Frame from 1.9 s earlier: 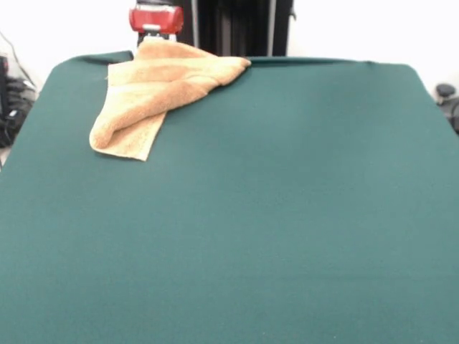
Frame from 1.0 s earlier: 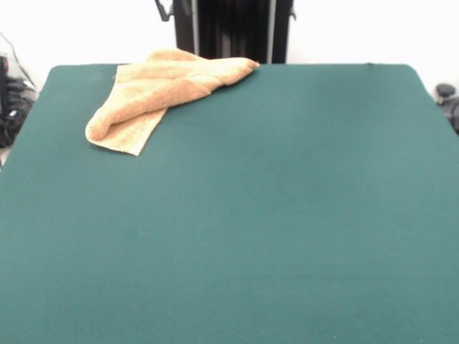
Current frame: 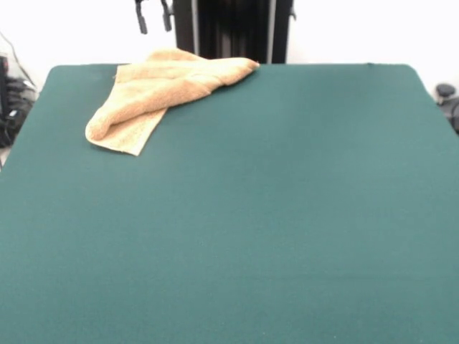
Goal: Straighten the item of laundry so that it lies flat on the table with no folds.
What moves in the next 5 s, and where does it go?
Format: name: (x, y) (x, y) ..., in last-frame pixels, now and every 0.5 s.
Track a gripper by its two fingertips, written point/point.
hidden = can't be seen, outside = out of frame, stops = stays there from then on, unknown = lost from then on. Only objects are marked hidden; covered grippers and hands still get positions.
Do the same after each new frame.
orange towel: (156, 90) (156, 90) (156, 90) (156, 90) (156, 90) (156, 90) (156, 90) (156, 90) (156, 91) (158, 95) (156, 107)
gripper: (166, 26)/(149, 29) (155, 40)/(139, 41) (150, 40)/(134, 43) (159, 39)/(144, 42) (164, 45)/(149, 49) (166, 54)/(151, 59) (163, 56)/(148, 61) (161, 55)/(146, 60) (161, 57)/(146, 62) (168, 65)/(152, 70) (159, 78)/(141, 83)

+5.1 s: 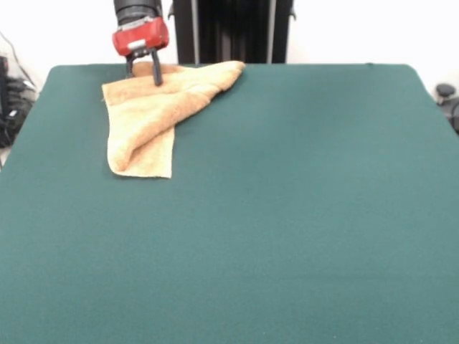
orange towel: (156, 110) (152, 121) (151, 127) (150, 129) (150, 130) (152, 131) (156, 130) (156, 126) (158, 126) (173, 131) (205, 140)
gripper: (156, 81)/(138, 86) (146, 93)/(127, 98) (142, 99)/(123, 105) (138, 102)/(123, 106) (128, 106)/(128, 106) (132, 110)/(132, 110) (136, 109)/(136, 109) (138, 105)/(138, 105) (140, 105)/(140, 105) (146, 107)/(146, 107) (186, 117)/(186, 117)

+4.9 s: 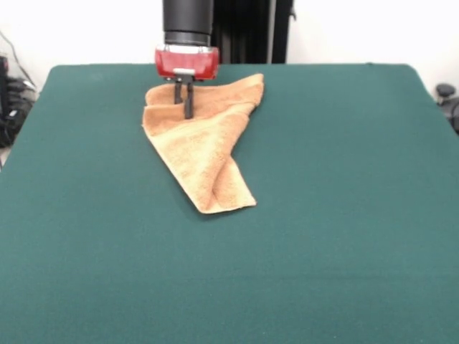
orange towel: (204, 140) (209, 140) (208, 138) (195, 112) (192, 97) (196, 92) (192, 80) (187, 70) (178, 65) (130, 73) (82, 85)
gripper: (181, 116)/(181, 116) (188, 115)/(188, 115) (187, 105)/(187, 105) (173, 67)/(173, 67) (173, 50)/(173, 50) (190, 44)/(190, 44) (186, 25)/(186, 25) (176, 6)/(176, 6) outside outside (16, 2)/(16, 2)

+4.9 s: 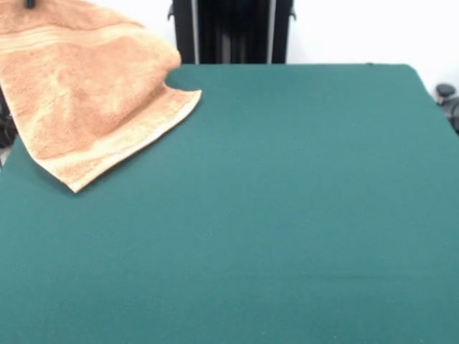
orange towel: (82, 83) (84, 93) (88, 100) (90, 106) (84, 109) (84, 110) (83, 109) (85, 109) (84, 103) (81, 100) (79, 101)
gripper: outside (18, 14)/(18, 14) (26, 25)/(26, 25) (32, 39)/(32, 39) (16, 44)/(16, 44) (19, 44)/(19, 44) (17, 42)/(17, 42) (18, 42)/(18, 42) (25, 35)/(25, 35) (20, 24)/(20, 24) (28, 24)/(8, 33)

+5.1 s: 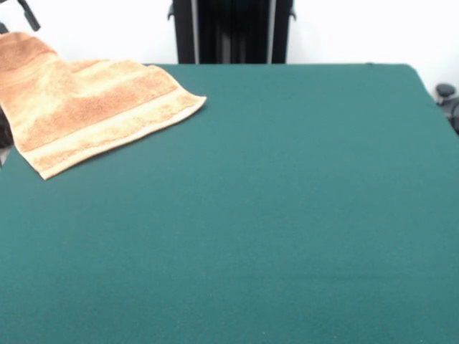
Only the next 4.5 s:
orange towel: (79, 101) (79, 101) (79, 103) (86, 106) (92, 108) stops
gripper: (29, 25)/(8, 33) (28, 26)/(7, 34) (23, 36)/outside (2, 16)/outside outside outside (14, 75)/outside (108, 88)/(88, 90) (121, 80)/(103, 82) (119, 82)/(103, 85)

